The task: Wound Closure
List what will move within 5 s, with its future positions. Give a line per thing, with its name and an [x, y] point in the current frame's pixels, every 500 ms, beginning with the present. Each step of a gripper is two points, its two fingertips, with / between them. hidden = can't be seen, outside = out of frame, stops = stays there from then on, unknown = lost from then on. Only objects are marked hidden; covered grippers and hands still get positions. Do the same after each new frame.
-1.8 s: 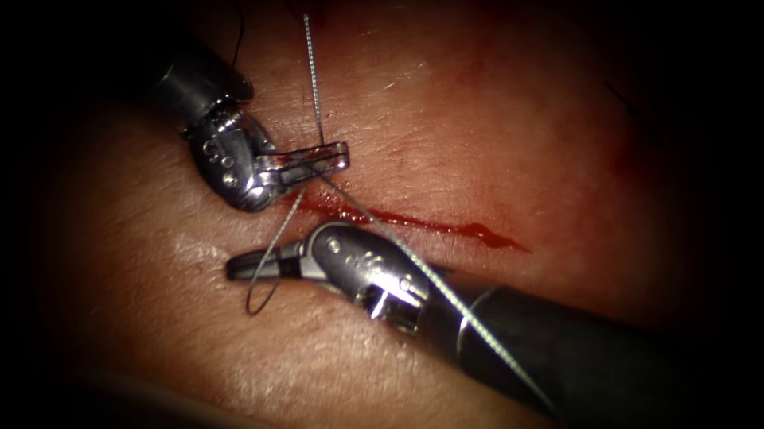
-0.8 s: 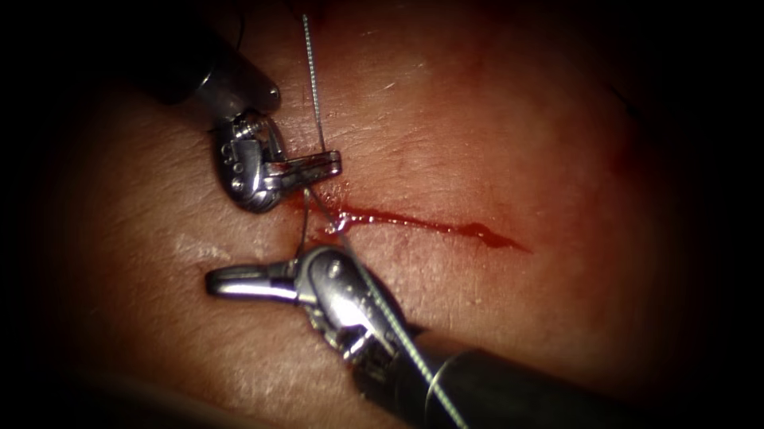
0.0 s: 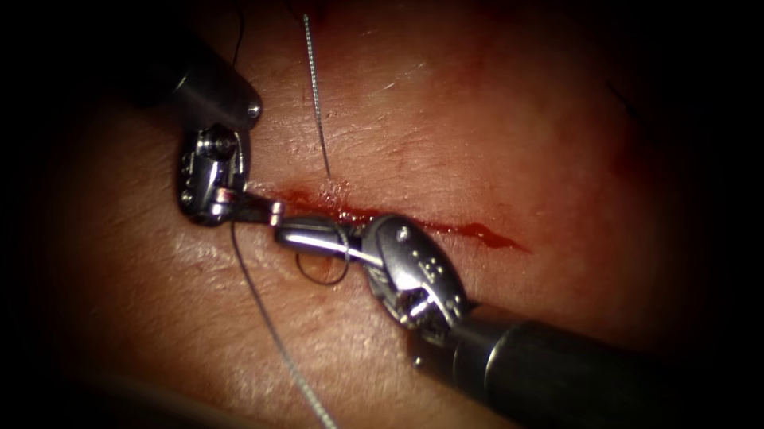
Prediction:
braided suture thread: [298, 250] [293, 247] [294, 245] [304, 248] [313, 260] [285, 250] [276, 253] [287, 284] [307, 293] [286, 292] [283, 292]
left gripper: [279, 207]/[277, 220] [290, 204]/[288, 215] [289, 211]/[289, 222] [272, 234]/[273, 247] [300, 296]/[300, 315] [301, 273]/[312, 353] [316, 349]/[325, 409] [284, 382]/[286, 403] [238, 311]/[239, 328] [247, 347]/[248, 364] [252, 355]/[252, 373]
right gripper: [278, 226]/[277, 236] [260, 220]/[258, 229] [257, 204]/[255, 213] [279, 172]/[277, 181] [270, 187]/[267, 200] [256, 199]/[252, 212] [251, 197]/[247, 210] [288, 159]/[277, 189] [296, 224]/[291, 294] [218, 260]/[219, 334] [167, 292]/[167, 318]

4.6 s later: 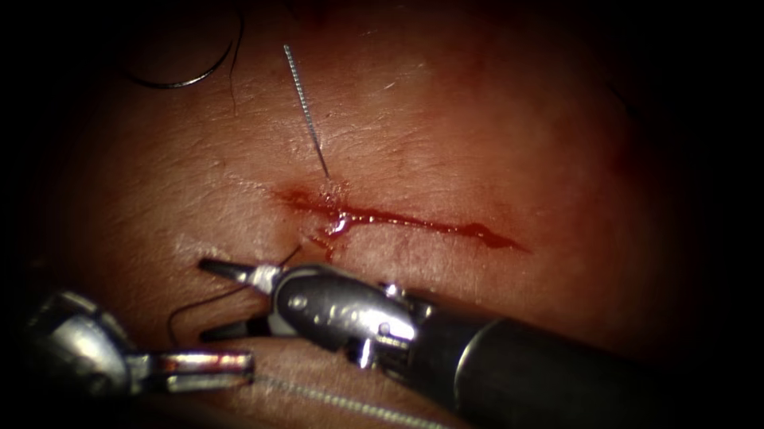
braided suture thread: [281, 292] [284, 292] [301, 288] [308, 285] [303, 284] [290, 278] [263, 265] [237, 252] [233, 250] [263, 242] [298, 218]
left gripper: [252, 360]/[252, 377] [252, 354]/[252, 372] [257, 337]/[270, 407] [286, 306]/[303, 405] [340, 286]/[345, 378] [342, 306]/[342, 384] [295, 314]/[294, 372] [249, 322]/[247, 360] [221, 271]/[218, 297] [217, 137]/[215, 161] [246, 57]/[245, 76]
right gripper: [199, 263]/[201, 337] [159, 299]/[159, 313] [202, 249]/[202, 261] [229, 219]/[229, 229] [231, 218]/[231, 229] [229, 209]/[228, 228] [227, 186]/[223, 224] [225, 164]/[217, 221] [192, 167]/[186, 236] [153, 207]/[156, 274] [160, 248]/[170, 308]

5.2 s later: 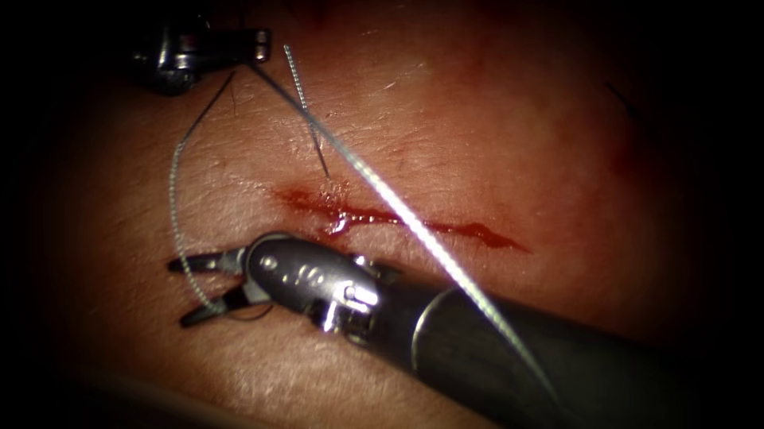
braided suture thread: [313, 209] [297, 232] [282, 249] [273, 244] [264, 239] [244, 234] [244, 232] [240, 242] [247, 249] [269, 250] [270, 237]
left gripper: [267, 38]/[266, 55] [278, 102]/[275, 117] [284, 158]/[279, 172] [272, 184]/[266, 197] [259, 209]/[252, 223] [200, 251]/[192, 264] [188, 289]/[180, 304] [207, 269]/[199, 288] [233, 183]/[228, 203] [253, 184]/[247, 199] [250, 218]/[243, 232]
right gripper: [168, 266]/[181, 322] [172, 292]/[180, 324] [176, 301]/[179, 318] [181, 239]/[181, 276] [185, 177]/[183, 234] [216, 145]/[213, 204] [221, 148]/[207, 201] [215, 172]/[192, 224] [200, 218]/[192, 284] [206, 226]/[216, 298] [244, 171]/[247, 238]

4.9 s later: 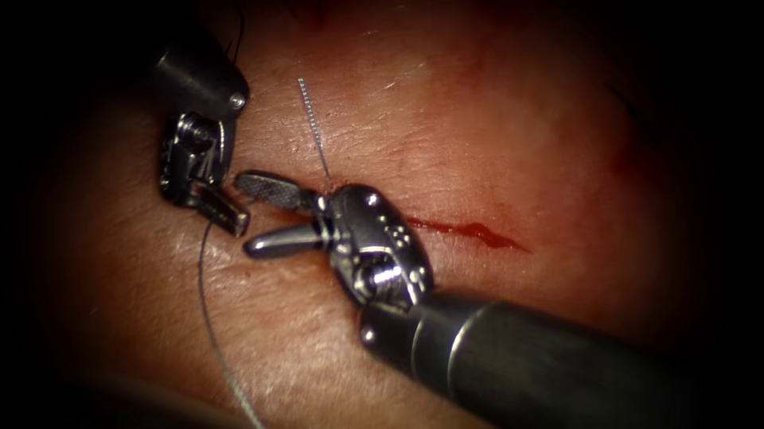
braided suture thread: [269, 238] [276, 233] [294, 237] [322, 238] [331, 236] [334, 233] [349, 222] [368, 208] [390, 206] [400, 212] [400, 214]
left gripper: [247, 219]/[240, 232] [261, 214]/[256, 229] [276, 192]/[273, 207] [276, 169]/[275, 183] [272, 145]/[272, 159] [268, 120]/[269, 135] outside outside outside outside outside
right gripper: [236, 180]/[246, 249] [275, 133]/[249, 195] [314, 106]/[270, 156] [314, 87]/[265, 130] [306, 119]/[273, 147] [299, 164]/[286, 174] [270, 221]/[263, 228] [237, 282]/[231, 289] [234, 313]/[228, 321] [235, 347]/[227, 358] [245, 389]/[238, 398]

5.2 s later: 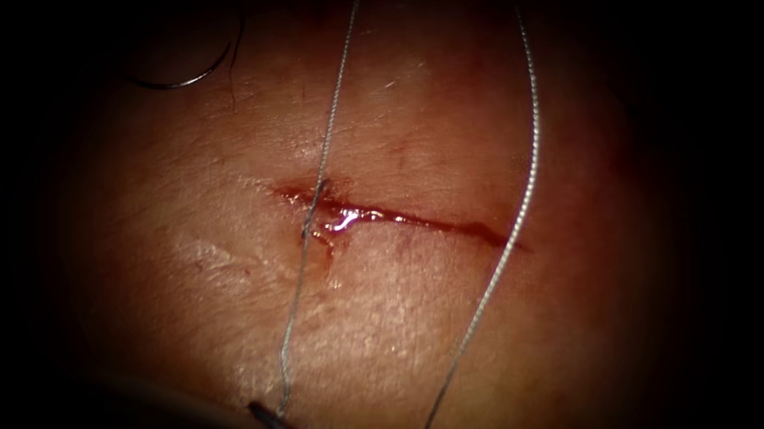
braided suture thread: [400, 214] [410, 214] [420, 212] [436, 212] [355, 237] [306, 260] [308, 266] [310, 272] [313, 279] [324, 276] [318, 284]
left gripper: outside outside outside outside [300, 189]/[298, 211] [293, 203]/[291, 223] [282, 225]/[280, 243] [272, 247]/[268, 264] [273, 260]/[270, 274] [293, 254]/[289, 269] [288, 253]/[283, 267]
right gripper: [254, 404]/[248, 411] [278, 315]/[264, 348] [301, 225]/[279, 284] [276, 150]/[260, 217] [242, 115]/[232, 174] [247, 121]/[244, 177] [270, 140]/[276, 194] [293, 158]/[308, 210] [294, 202]/[316, 258] [265, 203]/[292, 260] [273, 220]/[302, 275]

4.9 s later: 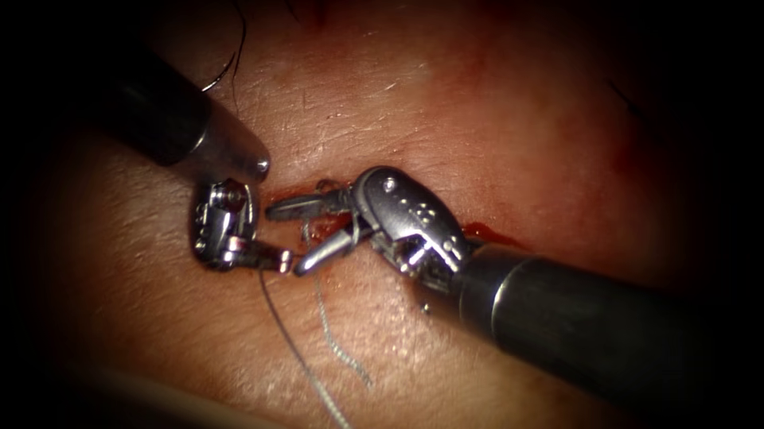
braided suture thread: [320, 284] [310, 284] [308, 292] [299, 286] [290, 287] [282, 278] [288, 266] [293, 255] [298, 244] [298, 232] [286, 256]
left gripper: [294, 256]/[289, 271] [265, 238]/[261, 253] [260, 244]/[255, 259] [249, 258]/[243, 272] [241, 275]/[235, 290] [246, 326]/[242, 342] [252, 378]/[250, 394] outside outside [160, 409]/[159, 425] [180, 324]/[179, 346]
right gripper: [267, 212]/[297, 272] [295, 254]/[321, 288] [332, 307]/[369, 324] [339, 331]/[376, 331] [338, 314]/[348, 315] [319, 220]/[327, 225] [329, 146]/[335, 154] [348, 121]/[353, 131] [368, 97]/[370, 107] [468, 24]/[468, 56] [431, 164]/[431, 236]

